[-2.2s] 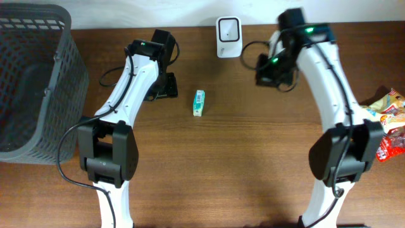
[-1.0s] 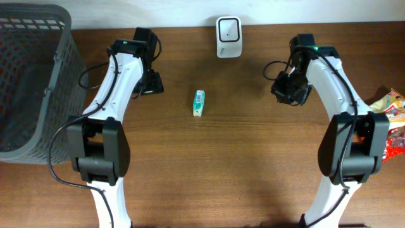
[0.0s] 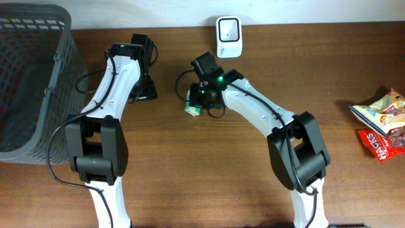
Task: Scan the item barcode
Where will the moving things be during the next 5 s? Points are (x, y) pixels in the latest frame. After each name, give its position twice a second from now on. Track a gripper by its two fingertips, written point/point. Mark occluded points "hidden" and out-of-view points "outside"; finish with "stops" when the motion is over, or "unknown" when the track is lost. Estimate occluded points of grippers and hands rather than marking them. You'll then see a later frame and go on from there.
small teal tissue pack: (193, 103) (186, 103) (186, 103) (184, 103) (180, 104) (181, 104) (182, 104) (179, 105) (213, 94) (240, 85) (240, 85)
robot's left gripper: (122, 103)/(146, 100) (120, 103)/(147, 99) (119, 104)/(148, 99) (119, 104)/(148, 99) (118, 104)/(147, 99) (118, 102)/(147, 98) (118, 103)/(147, 98) (118, 103)/(147, 98) (118, 103)/(147, 98) (120, 100)/(149, 95) (126, 101)/(155, 95)
robot's right gripper: (197, 102)/(197, 102) (209, 93)/(221, 96) (190, 104)/(202, 106) (188, 104)/(194, 106) (193, 101)/(199, 104) (186, 102)/(193, 104) (183, 101)/(191, 103) (181, 106)/(187, 107) (197, 105)/(197, 105) (255, 36)/(255, 36) (251, 78)/(263, 81)

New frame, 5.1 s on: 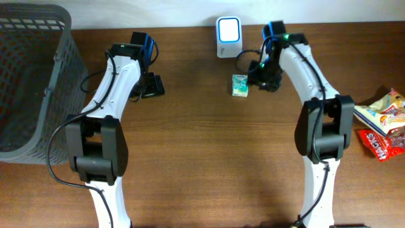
small teal tissue pack: (240, 85) (240, 86) (239, 86) (254, 70) (252, 75) (250, 81) (249, 84) (249, 84) (249, 84) (246, 84) (246, 74)
robot's right gripper: (246, 85)/(257, 88) (239, 84)/(248, 87) (245, 87)/(245, 87) (258, 67)/(258, 67) (239, 26)/(239, 26) (243, 26)/(243, 26) (270, 64)/(275, 64) (234, 77)/(247, 78) (254, 78)/(263, 82) (245, 82)/(255, 88) (250, 81)/(251, 81)

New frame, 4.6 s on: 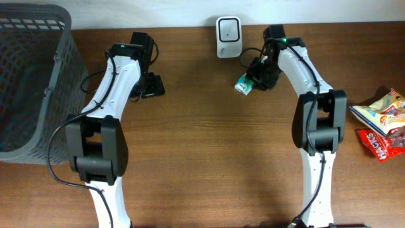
small teal tissue pack: (245, 84) (247, 65) (251, 37) hidden hidden hidden (359, 86) stops
robot's right gripper: (245, 82)/(252, 87) (252, 71)/(252, 71) (242, 15)/(243, 15) (238, 27)/(238, 27) (263, 25)/(263, 25) (371, 80)/(372, 80) (370, 92)/(392, 108) (389, 77)/outside (347, 123)/(388, 147) (344, 120)/(383, 144) (323, 132)/(361, 146)

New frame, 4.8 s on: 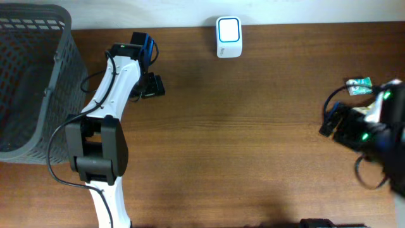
robot's left gripper: (127, 102)/(155, 95) (127, 102)/(156, 95) (127, 102)/(156, 96) (127, 102)/(156, 95) (127, 102)/(156, 96) (127, 102)/(156, 96) (127, 102)/(156, 96) (124, 104)/(152, 98) (118, 93)/(149, 88) (99, 125)/(135, 126) (90, 143)/(128, 141)
robot's right gripper: (325, 116)/(364, 134) (311, 148)/(346, 157) (295, 138)/(328, 140) (284, 136)/(316, 134) (284, 138)/(316, 137) stops

